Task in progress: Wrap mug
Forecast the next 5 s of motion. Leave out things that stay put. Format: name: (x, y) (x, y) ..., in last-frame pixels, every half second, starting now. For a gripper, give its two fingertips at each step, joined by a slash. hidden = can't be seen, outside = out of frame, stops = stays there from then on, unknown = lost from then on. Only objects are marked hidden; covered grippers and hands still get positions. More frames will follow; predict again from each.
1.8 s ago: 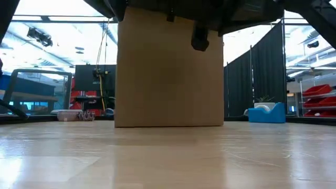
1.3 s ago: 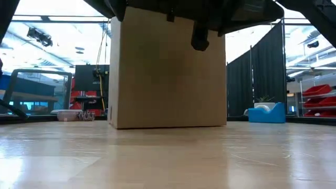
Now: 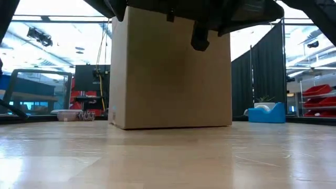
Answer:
brown cardboard box: (170, 65) (172, 64) (177, 64) stops

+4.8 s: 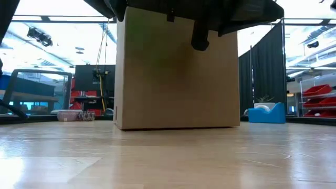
left gripper: (283, 15)/(283, 9) outside outside outside outside (102, 2)/(102, 0) (100, 18)/(100, 13) (82, 23)/(81, 17) (59, 24)/(59, 18) (43, 26)/(44, 20) (54, 30)/(54, 25)
right gripper: outside outside (299, 59)/(295, 58) outside (289, 3)/(288, 0) (281, 14)/(281, 10) (282, 12)/(283, 7) (280, 20)/(280, 16) (275, 33)/(276, 28) (272, 43)/(272, 38) (272, 43)/(272, 38)

